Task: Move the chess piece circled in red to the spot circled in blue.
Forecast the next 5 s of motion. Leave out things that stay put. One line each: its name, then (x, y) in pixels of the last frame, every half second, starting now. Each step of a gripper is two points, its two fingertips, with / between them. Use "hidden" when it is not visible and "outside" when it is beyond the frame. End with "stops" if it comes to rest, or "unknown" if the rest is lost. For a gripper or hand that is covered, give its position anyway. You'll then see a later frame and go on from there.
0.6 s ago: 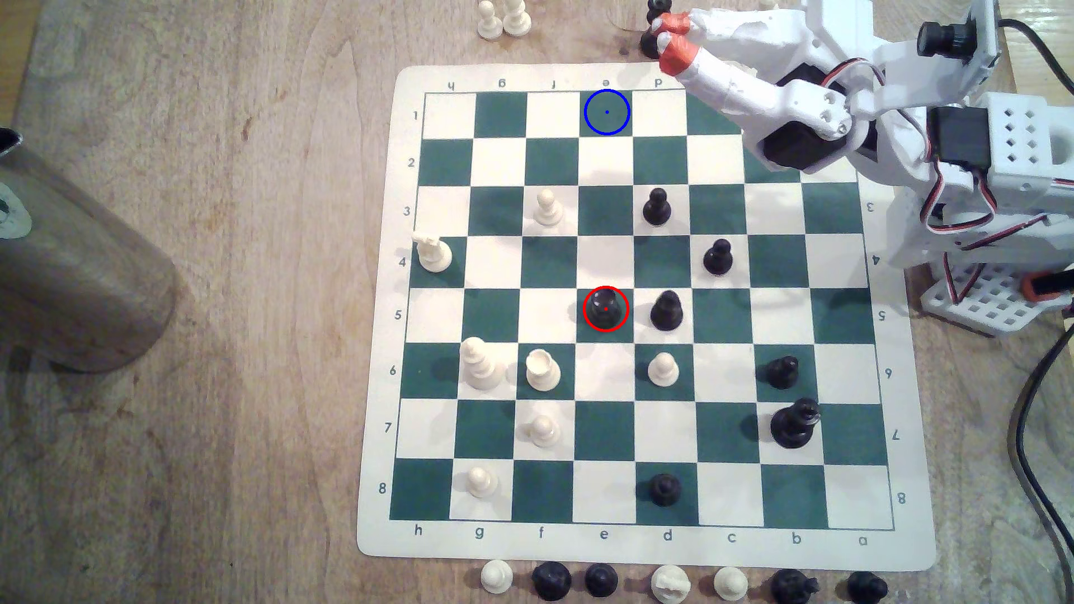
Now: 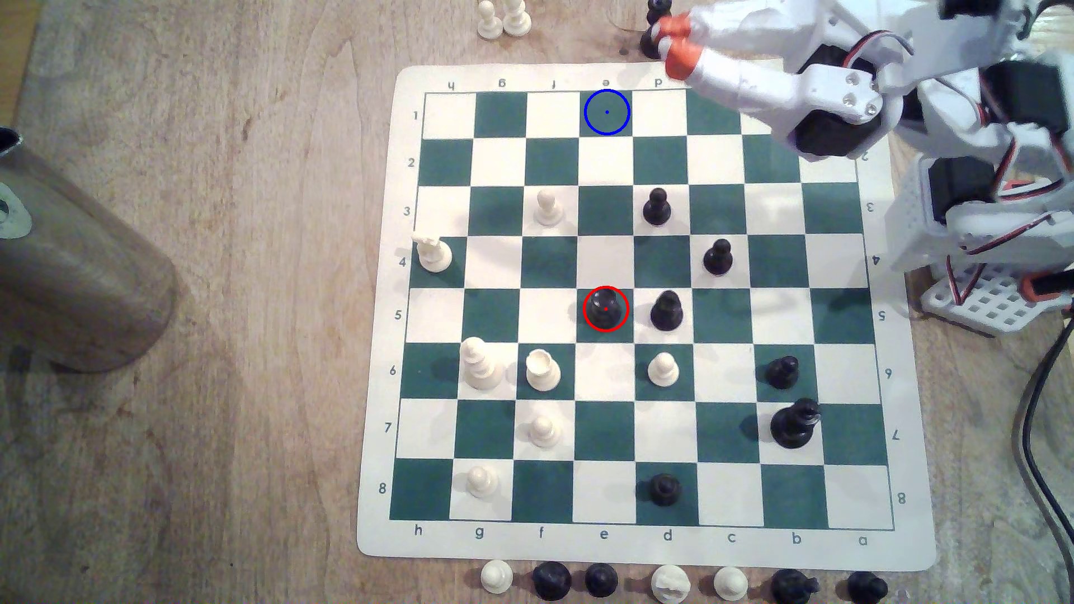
black rook: (604, 307) (604, 307) (604, 307) (604, 307) (604, 307) (604, 307) (604, 307) (604, 307) (611, 253) (618, 145) (612, 107)
gripper: (662, 34)/(662, 35) (695, 177)/(695, 178) (672, 218)/(677, 239) (632, 263)/(633, 292) (594, 274)/(593, 308) (595, 286)/(594, 316) (591, 290)/(591, 316) (593, 303)/(593, 313) (605, 255)/(604, 265) (617, 120)/(614, 129) (612, 91)/(608, 99)

